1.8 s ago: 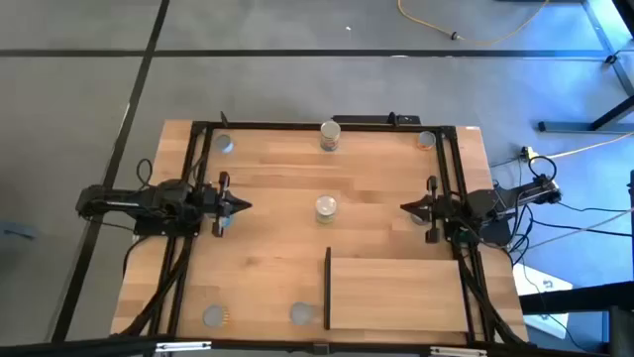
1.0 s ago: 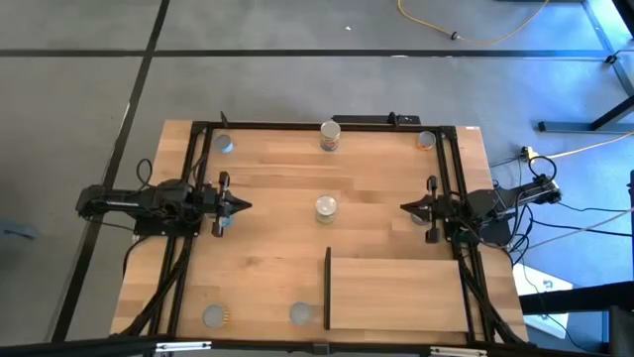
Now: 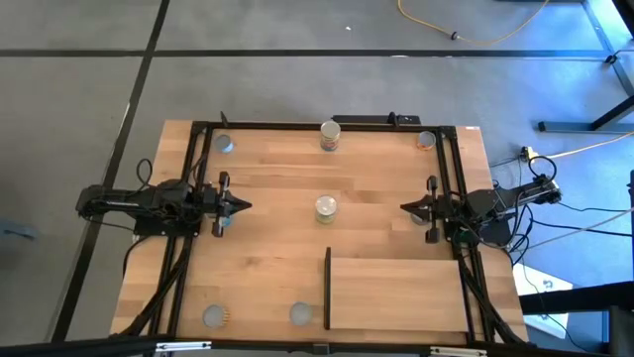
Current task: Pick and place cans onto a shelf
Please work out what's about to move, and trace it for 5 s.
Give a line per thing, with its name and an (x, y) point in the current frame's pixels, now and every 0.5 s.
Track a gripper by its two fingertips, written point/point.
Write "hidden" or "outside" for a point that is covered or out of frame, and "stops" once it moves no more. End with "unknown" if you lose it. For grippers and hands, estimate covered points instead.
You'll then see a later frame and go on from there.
robot's left gripper: (252, 206)/(252, 206) (252, 195)/(252, 195) (234, 159)/(234, 159) (239, 156)/(239, 156) (234, 168)/(234, 168) (229, 174)/(229, 174) (225, 190)/(226, 191) (220, 198)/(224, 199) (216, 210)/(220, 212) (223, 213)/(227, 215) (223, 212)/(227, 215)
robot's right gripper: (400, 207)/(401, 206) (401, 206)/(401, 205) (407, 194)/(407, 193) (421, 170)/(422, 169) (418, 166)/(418, 166) (413, 180)/(413, 180) (413, 180)/(413, 180) (412, 185)/(412, 184) stops

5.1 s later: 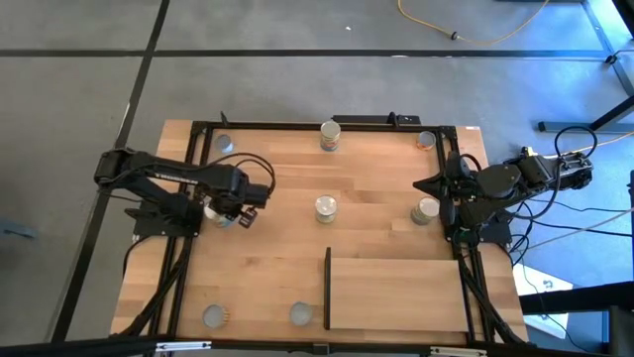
can with blue label: (218, 213) (216, 213) (231, 199) (246, 185) hidden hidden hidden hidden hidden (311, 180) (309, 177)
robot's left gripper: (223, 213)/(227, 215) (220, 213)/(221, 214) (223, 215)/(223, 215) (235, 197)/(235, 197) (263, 169)/(263, 169) (314, 174)/(314, 174) (327, 175)/(327, 175) (320, 165)/(320, 165) (314, 179)/(314, 179) (311, 185)/(311, 185) (310, 177)/(310, 180)

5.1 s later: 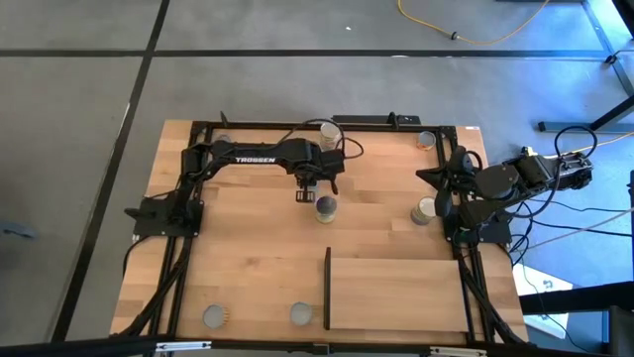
robot's left gripper: (310, 174)/(309, 177) (326, 163)/(327, 166) (310, 151)/(311, 154) (291, 146)/(291, 149) (279, 150)/(279, 153) stops
robot's right gripper: (416, 174)/(416, 173) (411, 174)/(412, 174) (390, 168)/(390, 168) (365, 178)/(366, 177) (348, 185)/(347, 179) (342, 206)/(339, 200) (335, 215)/(330, 210) (335, 218)/(331, 213) (332, 218)/(328, 213) stops

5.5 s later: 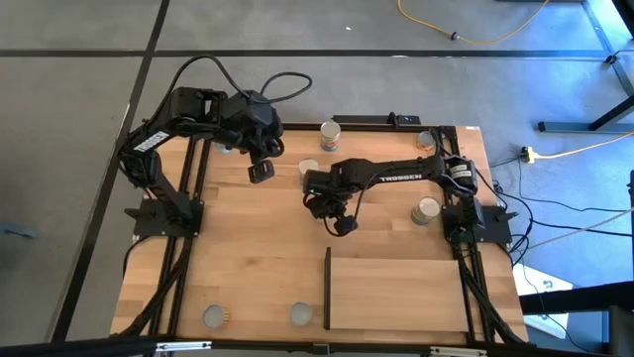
can with pale green label: hidden (331, 207) (337, 205) (347, 218) hidden hidden (354, 281) (349, 295) (347, 304) stops
robot's right gripper: (327, 214)/(327, 214) (329, 209)/(329, 208) (339, 208)/(339, 208) (348, 221)/(348, 221) (359, 243)/(359, 243) (359, 271)/(359, 271) (359, 293)/(359, 293) (352, 311)/(352, 311) (351, 319)/(351, 319) (352, 322)/(351, 319) (357, 323)/(356, 320)

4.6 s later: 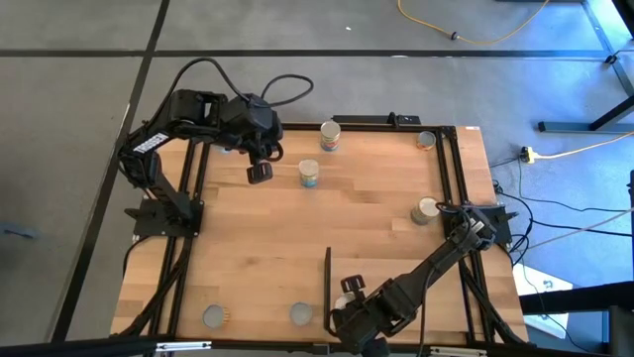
robot's left gripper: (278, 146)/(279, 150) (278, 146)/(279, 150) (278, 142)/(278, 146) (287, 121)/(287, 125) (298, 137)/(298, 139) (304, 146)/(304, 149) (295, 170)/(293, 172) (306, 169)/(305, 171) stops
robot's right gripper: (351, 322)/(350, 320) (357, 315)/(357, 312) (365, 246)/(365, 243) (396, 173)/(397, 170) (420, 133)/(421, 130) stops

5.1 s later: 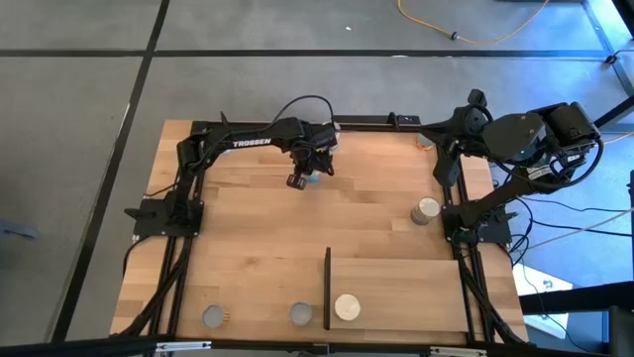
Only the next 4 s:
can with blue label: (311, 170) (317, 168) (335, 171) (352, 202) (359, 239) (356, 260) (351, 270) (347, 272) (346, 272)
robot's left gripper: (308, 171)/(308, 171) (315, 168)/(315, 168) (334, 171)/(334, 171) (346, 205)/(346, 205) (347, 241)/(347, 241) (345, 260)/(345, 260) (345, 270)/(345, 270) (342, 271)/(342, 271) (341, 274)/(341, 274)

